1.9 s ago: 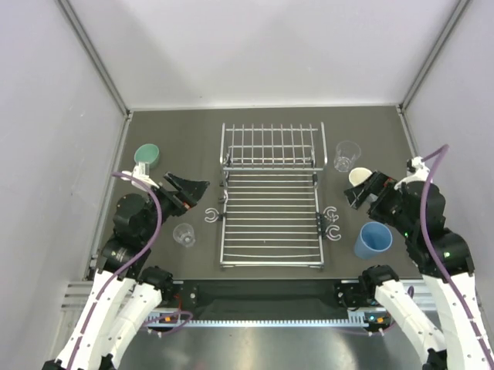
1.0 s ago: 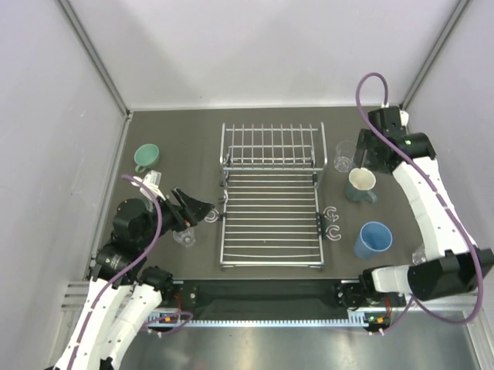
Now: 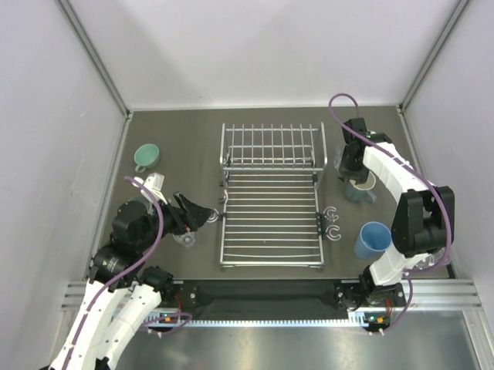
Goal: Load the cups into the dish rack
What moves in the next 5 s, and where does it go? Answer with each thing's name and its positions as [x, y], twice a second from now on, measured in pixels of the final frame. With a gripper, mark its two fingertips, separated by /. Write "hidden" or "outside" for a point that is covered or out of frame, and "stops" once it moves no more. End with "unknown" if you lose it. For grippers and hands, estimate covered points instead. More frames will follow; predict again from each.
tall blue-grey mug: [360, 186] [360, 187] [369, 168] [347, 152] [309, 153] [300, 160] [293, 166] [290, 163] [277, 170] [273, 192] hidden
robot's left gripper: [198, 212]/[213, 210] [198, 215]/[213, 212] [199, 217]/[213, 214] [221, 202]/[227, 198] [257, 188]/[261, 197] [292, 190]/[297, 203] [293, 185]/[297, 203] [299, 180]/[299, 181] [286, 188]/[287, 189] [270, 199]/[272, 201] [268, 224]/[271, 225]
robot's right gripper: [346, 181]/[355, 183] [350, 180]/[351, 180] [358, 160]/[359, 161] [352, 142]/[353, 142] [319, 143]/[319, 144] [312, 157]/[311, 158] [306, 158]/[306, 158] [303, 155]/[303, 155] [303, 159]/[300, 163] [325, 164]/[342, 171] [355, 169]/[380, 176]

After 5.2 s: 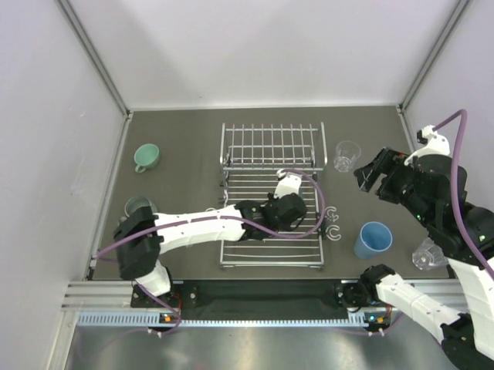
robot's left gripper: [283, 214]/[286, 215] [286, 209]/[289, 210] [289, 208]/[293, 209] [290, 208]/[293, 210] [290, 206]/[297, 208] [279, 206]/[297, 212] [257, 205]/[273, 209] [182, 172]/[194, 171] [146, 166]/[158, 160] [136, 190]/[145, 184] [140, 203]/[147, 197]
robot's right gripper: [357, 171]/[382, 178] [363, 173]/[389, 181] [364, 174]/[391, 182] [366, 175]/[392, 183] [363, 178]/[390, 185] [355, 185]/[382, 192] [351, 190]/[378, 195] [349, 190]/[377, 194] [346, 190]/[373, 194] stops

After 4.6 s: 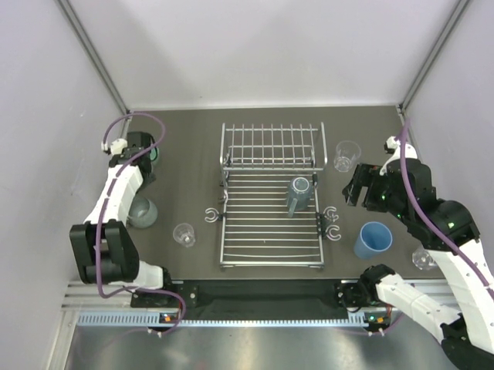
round grey mug: [140, 213] [141, 207] [143, 201] [146, 177] [170, 137] [207, 136] [225, 134] [223, 135] [223, 138] [220, 137] [215, 136]
robot's left gripper: [133, 192]/[141, 186] [141, 202]/[148, 197] [149, 203]/[150, 202] [153, 162]/[154, 161] [171, 120]/[171, 119] [217, 112]/[216, 110] [213, 113]/[212, 111] [218, 118]/[216, 116] [214, 120]/[213, 119] [213, 120]/[211, 118] [204, 117]/[202, 115]
robot's right gripper: [345, 191]/[372, 194] [345, 191]/[372, 194] [342, 193]/[369, 195] [332, 195]/[356, 195] [299, 195]/[314, 188] [250, 201]/[264, 181] [229, 182]/[241, 157] [229, 172]/[235, 147] [222, 162]/[223, 139] [219, 159]/[215, 140] [210, 145]/[209, 141]

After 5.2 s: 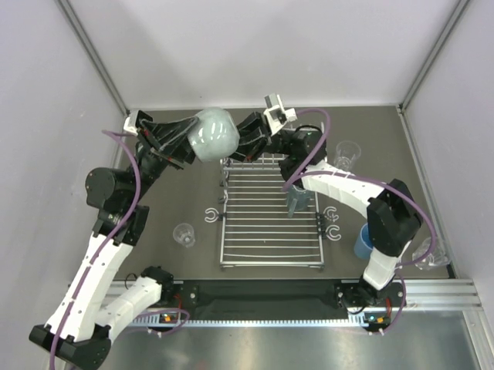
round grey mug: [213, 135] [228, 139] [244, 137] [254, 191] [248, 216] [243, 209] [242, 204] [243, 201] [244, 199] [243, 193] [242, 187]
robot's left gripper: [205, 123]/[197, 117] [219, 143]/[194, 122] [226, 160]/[207, 135] [218, 147]/[206, 124] [128, 139]/[126, 126] [133, 143]/[139, 128] [131, 146]/[139, 131] [131, 146]/[139, 131] [135, 145]/[143, 131] [138, 146]/[146, 131] [140, 146]/[149, 132]
robot's right gripper: [209, 148]/[208, 144] [228, 155]/[228, 151] [254, 155]/[255, 153] [272, 207]/[274, 205] [268, 227]/[270, 225] [256, 221]/[259, 218] [258, 213]/[260, 211] [258, 211]/[261, 209] [259, 207]/[262, 206] [256, 202]/[259, 201] [248, 194]/[257, 191]

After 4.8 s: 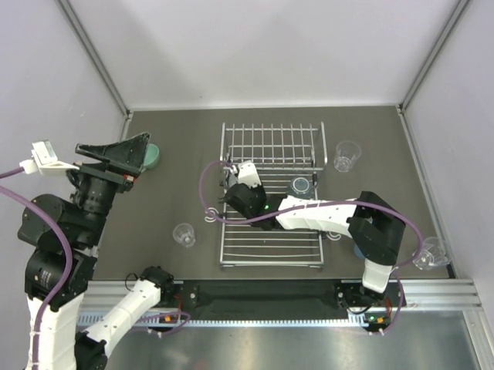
robot's left gripper: [139, 146]/[148, 132] [142, 147]/[151, 133] [149, 149]/[158, 135] [152, 150]/[162, 136] [156, 152]/[166, 138] [156, 152]/[166, 138] [159, 151]/[169, 137] [156, 146]/[173, 132] [143, 149]/[167, 134] [128, 145]/[151, 128] [136, 156]/[150, 142]
robot's right gripper: [252, 197]/[258, 195] [247, 196]/[259, 191] [248, 206]/[263, 201] [269, 212]/[281, 210] [286, 218]/[295, 218] [290, 212]/[298, 213] [291, 205]/[298, 206] [283, 218]/[297, 217] [300, 221]/[317, 220] [298, 231]/[326, 227] [303, 234]/[329, 230]

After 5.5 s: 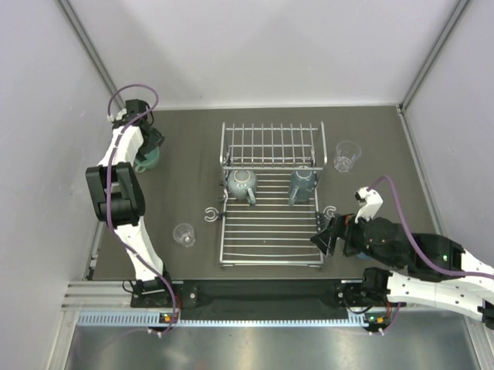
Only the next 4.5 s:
mint green cup: [147, 156] [145, 159] [150, 158] [175, 129] [208, 108] [247, 138] [262, 163] [272, 173] [280, 174] [274, 189]
robot's left gripper: [145, 158]/[157, 147] [152, 158]/[158, 152] [158, 149]/[158, 149] [156, 109]/[156, 109] [217, 82]/[217, 82] [241, 123]/[241, 123] [254, 153]/[254, 153] [267, 163]/[267, 163] [274, 170]/[268, 157] [205, 154]/[214, 139]
robot's right gripper: [312, 238]/[337, 232] [312, 240]/[336, 234] [312, 239]/[337, 234] [309, 235]/[334, 226] [287, 227]/[308, 211] [272, 218]/[290, 193] [263, 209]/[279, 186] [269, 200]/[278, 188] [278, 192]/[279, 191] [282, 206]/[283, 205]

